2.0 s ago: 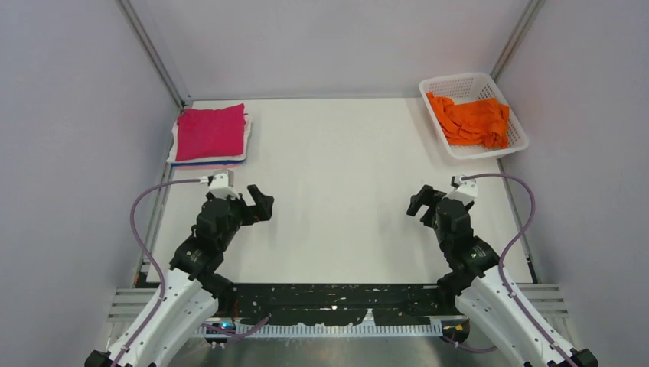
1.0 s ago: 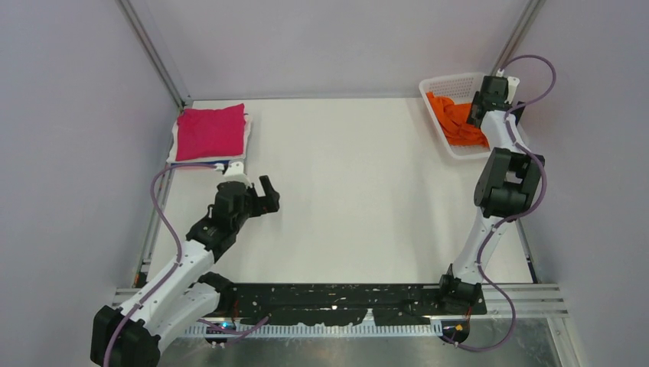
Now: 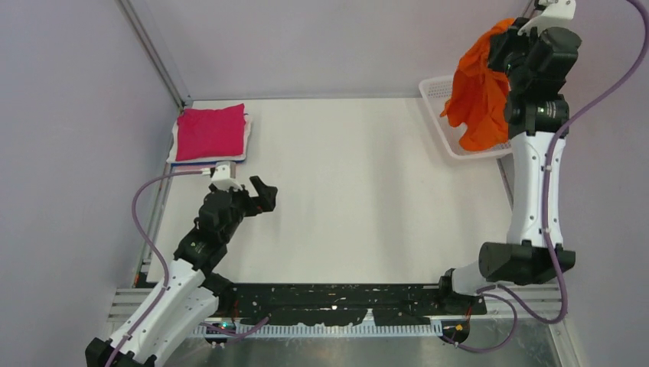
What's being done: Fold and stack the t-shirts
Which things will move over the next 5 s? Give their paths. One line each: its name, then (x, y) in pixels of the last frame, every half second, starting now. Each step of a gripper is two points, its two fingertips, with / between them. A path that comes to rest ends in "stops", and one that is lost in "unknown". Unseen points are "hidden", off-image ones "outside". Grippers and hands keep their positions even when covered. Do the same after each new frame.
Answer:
orange t-shirt: (484, 86) (367, 113) (333, 196) (337, 201) stops
robot's left gripper: (247, 191)/(274, 187) (242, 192)/(269, 188) (242, 200)/(269, 193) (257, 226)/(282, 220) (267, 240)/(278, 237) (273, 234)/(281, 231) (277, 229)/(281, 228) (280, 229)/(280, 229) (278, 216)/(278, 216) (270, 212)/(271, 212) (269, 212)/(270, 212)
robot's right gripper: (493, 39)/(495, 39) (389, 45)/(391, 45) (399, 171)/(408, 172) (423, 189)/(453, 200) (412, 202)/(440, 212) (413, 201)/(441, 211) (413, 201)/(441, 211) (414, 202)/(442, 211) (406, 208)/(432, 215) (402, 215)/(416, 219) (405, 215)/(413, 217)

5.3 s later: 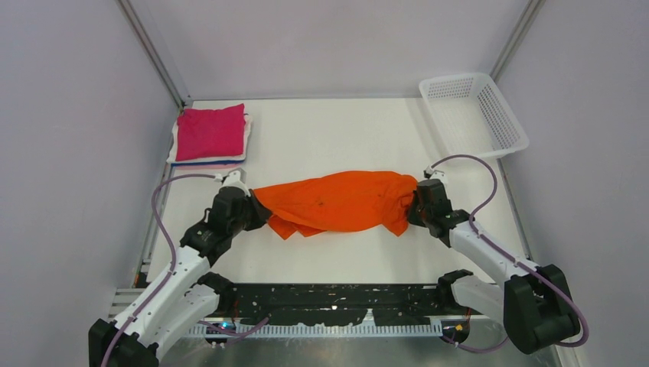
orange t-shirt: (340, 202) (337, 201) (344, 201) (356, 237) (353, 234) (346, 218) stops
robot's left gripper: (268, 211)/(269, 211) (258, 188)/(259, 188) (209, 157)/(209, 157) (142, 189)/(143, 190) (207, 131)/(208, 131) (244, 152)/(267, 143) (254, 153)/(279, 142) (268, 179)/(291, 168) (268, 181)/(291, 171) stops
robot's right gripper: (409, 213)/(410, 213) (430, 180)/(431, 180) (489, 147)/(490, 147) (569, 173)/(570, 173) (499, 104)/(500, 105) (394, 123)/(408, 126) (374, 129)/(397, 136) (363, 148)/(384, 157) (361, 150)/(382, 159) (351, 111)/(370, 121) (356, 122)/(377, 131)

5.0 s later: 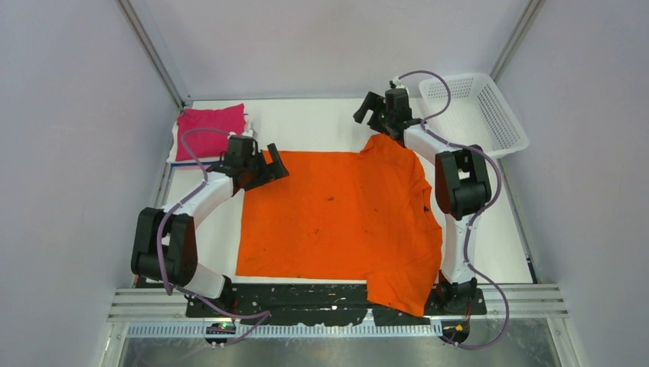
orange t-shirt: (345, 218) (345, 219) (345, 218) (345, 218) (344, 214) (345, 202) (347, 193) stops
robot's left gripper: (263, 182)/(287, 173) (262, 182)/(287, 173) (262, 182)/(287, 173) (262, 183)/(287, 175) (264, 179)/(289, 172) (267, 164)/(292, 157) (264, 154)/(288, 144) (269, 147)/(291, 136) (272, 125)/(297, 116) (251, 198)/(281, 192) (236, 251)/(261, 237)
robot's right gripper: (354, 117)/(375, 126) (347, 146)/(369, 152) (339, 137)/(363, 139) (382, 172)/(408, 174) (388, 169)/(414, 173) (381, 148)/(405, 155) (382, 134)/(404, 142) (393, 136)/(415, 147) (381, 130)/(403, 138) (388, 153)/(412, 159) (410, 178)/(434, 190)

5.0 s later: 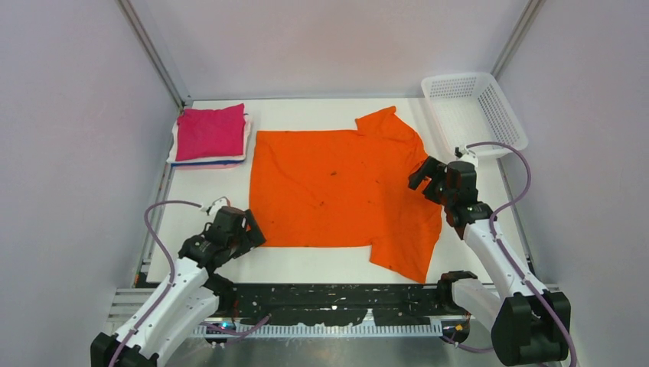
orange t-shirt: (349, 191) (349, 191) (349, 191) (349, 191) (349, 191) (349, 191) (348, 192) (347, 193) (344, 194) (342, 186) (342, 177)
robot's left gripper: (236, 251)/(262, 237) (242, 250)/(256, 240) (253, 237)/(254, 237) (253, 237)/(253, 236) (252, 238)/(253, 237) (252, 239)/(253, 239) (250, 240)/(251, 240) (247, 243)/(248, 243) (249, 246)/(250, 245) (249, 232)/(250, 232) (245, 214)/(245, 214)
robot's right gripper: (410, 178)/(434, 190) (411, 179)/(435, 191) (412, 179)/(436, 191) (410, 195)/(436, 206) (406, 244)/(436, 251) (403, 260)/(429, 264) (401, 268)/(421, 271) (406, 269)/(407, 269) (402, 256)/(403, 257) (397, 222)/(398, 223) (402, 198)/(403, 198)

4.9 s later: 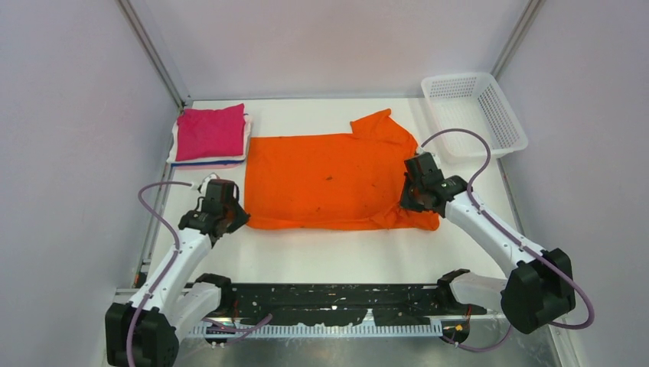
orange t-shirt: (343, 178) (342, 174) (342, 173) (342, 173) (342, 173) (342, 173) (343, 175) (349, 191) (356, 210) (361, 225) (361, 228)
robot's left gripper: (245, 218)/(245, 218) (245, 206)/(245, 206) (231, 198)/(253, 179) (243, 206)/(265, 189) (247, 209)/(268, 193) (247, 208)/(268, 191) (265, 198)/(286, 183) (274, 204)/(295, 190) (277, 238)/(299, 227) (282, 258)/(305, 247) (273, 254)/(298, 244)
robot's right gripper: (402, 205)/(403, 205) (400, 185)/(401, 185) (388, 153)/(411, 158) (379, 182)/(404, 187) (364, 178)/(388, 184) (356, 145)/(378, 152) (367, 174)/(391, 181) (375, 192)/(399, 200) (386, 225)/(412, 232) (396, 236)/(424, 244) (395, 229)/(422, 237)

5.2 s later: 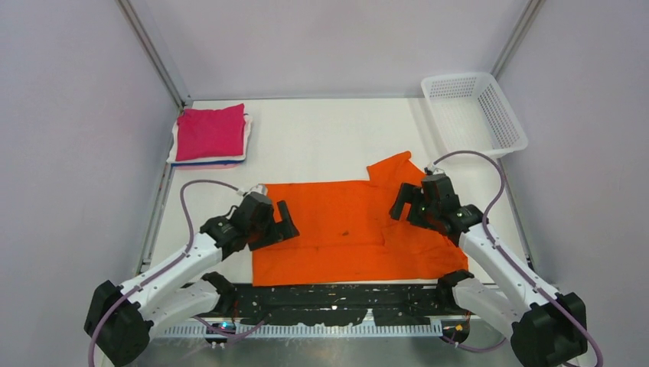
robot's left gripper: (270, 241)/(297, 232) (245, 200)/(269, 185) (256, 186)/(278, 174) (267, 184)/(277, 178) (272, 185)/(272, 185) (271, 184)/(272, 183) (268, 186)/(269, 186) (250, 185)/(270, 175) (262, 186)/(280, 175) (267, 191)/(274, 187) (269, 191)/(269, 191)
robot's right gripper: (391, 213)/(417, 220) (375, 191)/(398, 194) (377, 192)/(401, 193) (380, 190)/(405, 191) (383, 190)/(409, 193) (386, 166)/(414, 171) (375, 150)/(400, 153) (376, 154)/(402, 158) (378, 157)/(403, 161) stops

